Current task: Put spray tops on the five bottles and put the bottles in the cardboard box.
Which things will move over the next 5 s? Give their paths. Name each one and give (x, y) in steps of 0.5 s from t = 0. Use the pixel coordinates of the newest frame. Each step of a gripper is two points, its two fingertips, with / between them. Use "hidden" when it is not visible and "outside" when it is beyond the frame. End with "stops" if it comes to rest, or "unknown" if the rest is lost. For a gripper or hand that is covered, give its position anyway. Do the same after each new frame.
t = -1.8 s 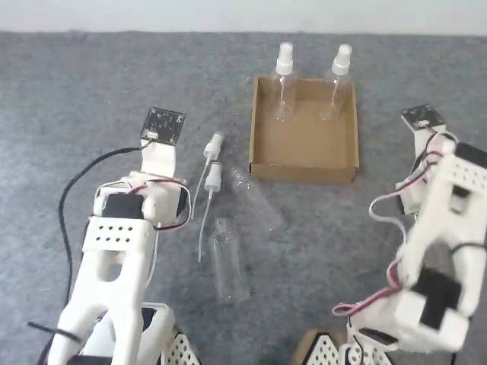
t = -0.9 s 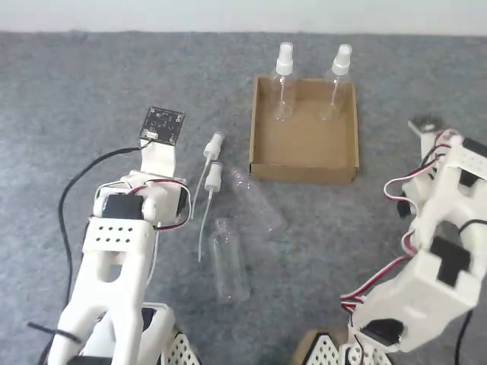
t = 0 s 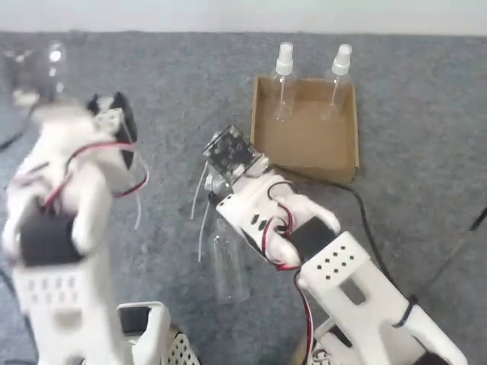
clear plastic bottle: (236, 209) (217, 226) (217, 226) (218, 227) (218, 226) (218, 226) (219, 225) (224, 218) (230, 212) (237, 194) (246, 173)
white spray top with tube: (126, 156) (135, 128) (149, 129) (163, 130) (168, 140) (173, 150) (180, 161) (198, 172) (216, 184) (228, 168) (238, 146)
left gripper: (96, 94)/(119, 93) (95, 71)/(118, 65) (111, 68)/(135, 64) (128, 69)/(151, 65) (134, 81)/(157, 78) (141, 94)/(163, 91) (151, 106)/(172, 105) (173, 121)/(194, 122) (196, 136)/(217, 139) (186, 147)/(212, 151) (168, 157)/(200, 161)
right gripper: (210, 196)/(237, 175) (188, 219)/(218, 194) (185, 215)/(214, 187) (186, 217)/(215, 188) (186, 216)/(215, 188) (186, 215)/(216, 188) (189, 213)/(218, 186) (199, 208)/(226, 180) (210, 203)/(233, 173) (216, 186)/(244, 158) (222, 166)/(256, 141)

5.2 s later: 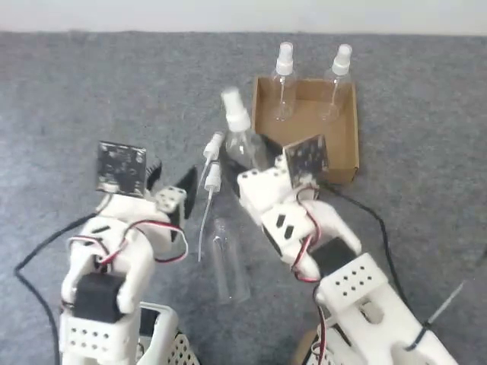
clear plastic bottle: (250, 165) (238, 161) (244, 153) (269, 137) (276, 122) (277, 119) (279, 122) (279, 122) (282, 122) (279, 123) (279, 123)
white spray top with tube: (243, 137) (232, 133) (242, 126) (272, 112) (278, 99) (277, 98) (279, 100) (279, 100) (284, 102) (279, 103) (278, 103)
left gripper: (161, 160)/(195, 165) (180, 164)/(223, 184) (191, 166)/(241, 190) (170, 160)/(204, 171) (144, 152)/(149, 152) (148, 153)/(153, 153) stops
right gripper: (224, 158)/(260, 135) (210, 148)/(247, 129) (216, 133)/(254, 120) (245, 111)/(281, 105) (256, 98)/(289, 96) (260, 102)/(290, 99) (266, 106)/(292, 102) (266, 106)/(292, 102) (266, 106)/(295, 102) (263, 109)/(293, 104) (262, 109)/(293, 104)

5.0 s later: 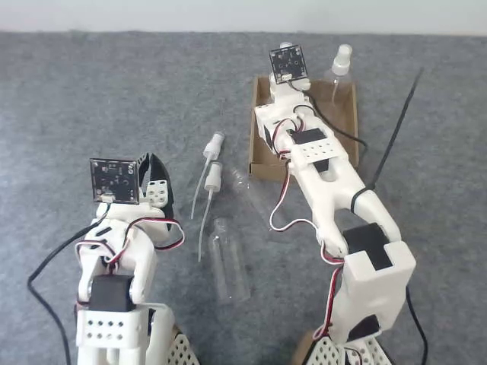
clear plastic bottle: (258, 202) (258, 202) (258, 202) (258, 202) hidden hidden (255, 205) (261, 214) (351, 208) (419, 207) (426, 221)
left gripper: (148, 153)/(153, 153) (148, 153)/(153, 153) (148, 153)/(153, 153) (148, 153)/(153, 153) (148, 153)/(153, 153) (148, 153)/(153, 153) (148, 153)/(153, 153) (148, 153)/(153, 153) (152, 145)/(160, 145) (173, 145)/(192, 147) (198, 136)/(217, 139)
right gripper: (262, 109)/(293, 104) (260, 106)/(301, 99) (260, 96)/(302, 88) (255, 129)/(298, 115) (237, 205)/(271, 183) (239, 210)/(270, 189) (242, 213)/(267, 195) (249, 224)/(273, 206) (339, 216)/(365, 205) (408, 219)/(435, 213) (415, 232)/(441, 226)

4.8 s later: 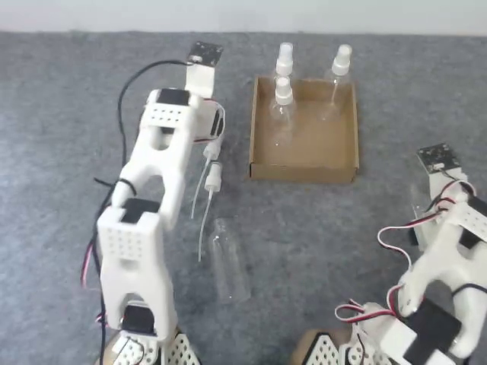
white spray top with tube: (205, 170) (205, 170) (198, 160) (186, 153) (161, 208) (160, 235) (164, 245) (164, 245) (164, 245) (156, 228) (138, 187)
left gripper: (192, 134)/(215, 137) (208, 140)/(221, 143) (200, 127)/(212, 130) (187, 111)/(199, 114) (165, 160)/(178, 163) (165, 191)/(178, 193) (168, 204)/(181, 207) (168, 204)/(181, 207) (168, 204)/(181, 207) (153, 184)/(168, 186) (115, 136)/(135, 133)
right gripper: (415, 232)/(441, 226) (415, 232)/(441, 226) (415, 232)/(441, 226) (415, 233)/(442, 227) (409, 238)/(437, 231) (412, 218)/(440, 214) (421, 198)/(449, 199) (430, 197)/(460, 204) (433, 206)/(465, 217) (400, 206)/(432, 213) (311, 193)/(341, 184)

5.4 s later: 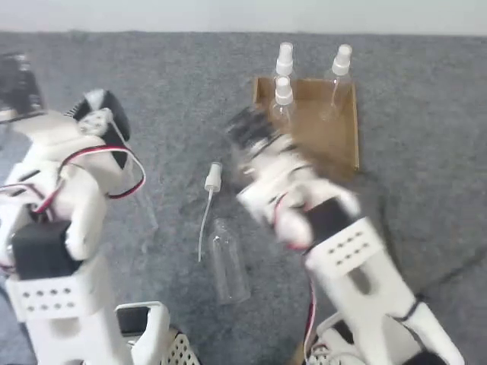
clear plastic bottle: (259, 182) (224, 211) (211, 219) (212, 221) (217, 218) (223, 214) (226, 213) (226, 212) (226, 211) (229, 209) (237, 200)
white spray top with tube: (124, 154) (120, 131) (141, 121) (146, 114) (165, 137) (190, 167) (207, 182) (214, 186) (214, 185) (218, 183) (230, 175)
left gripper: (85, 97)/(108, 90) (73, 74)/(97, 64) (98, 65)/(121, 56) (107, 57)/(130, 49) (130, 83)/(153, 76) (160, 117)/(182, 113) (182, 133)/(203, 132) (183, 130)/(208, 131) (175, 116)/(199, 119) (180, 120)/(191, 122) (176, 129)/(186, 130)
right gripper: (240, 182)/(268, 161) (191, 209)/(222, 183) (184, 216)/(215, 187) (186, 218)/(215, 189) (190, 216)/(218, 186) (196, 213)/(223, 182) (198, 212)/(226, 181) (197, 209)/(227, 180) (196, 205)/(227, 179) (200, 200)/(233, 175) (211, 188)/(247, 166)

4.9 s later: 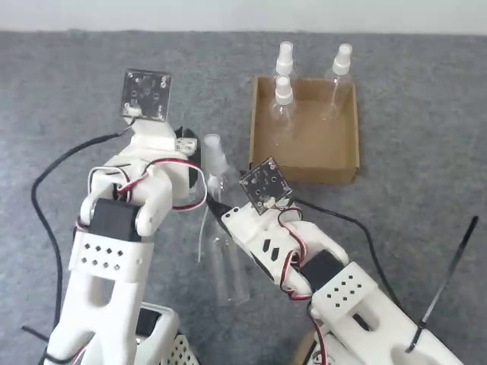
clear plastic bottle: (232, 205) (257, 177) (241, 135) (224, 148) (281, 141) (342, 120) (337, 122) (333, 123) (333, 124) hidden hidden
white spray top with tube: (224, 181) (250, 151) (238, 103) (222, 118) (284, 117) (349, 97) (341, 102) (337, 104) (336, 105) hidden hidden
left gripper: (182, 126)/(189, 128) (152, 138)/(175, 138) (181, 163)/(227, 173) (186, 163)/(232, 181) (188, 162)/(234, 177) stops
right gripper: (206, 194)/(241, 170) (231, 163)/(272, 150) (219, 120)/(259, 111) (201, 136)/(239, 123) (260, 127)/(296, 119) (326, 105)/(359, 103) (321, 106)/(352, 105) (317, 107)/(348, 106) (316, 107)/(347, 106) (317, 108)/(351, 106) (318, 109)/(355, 107)

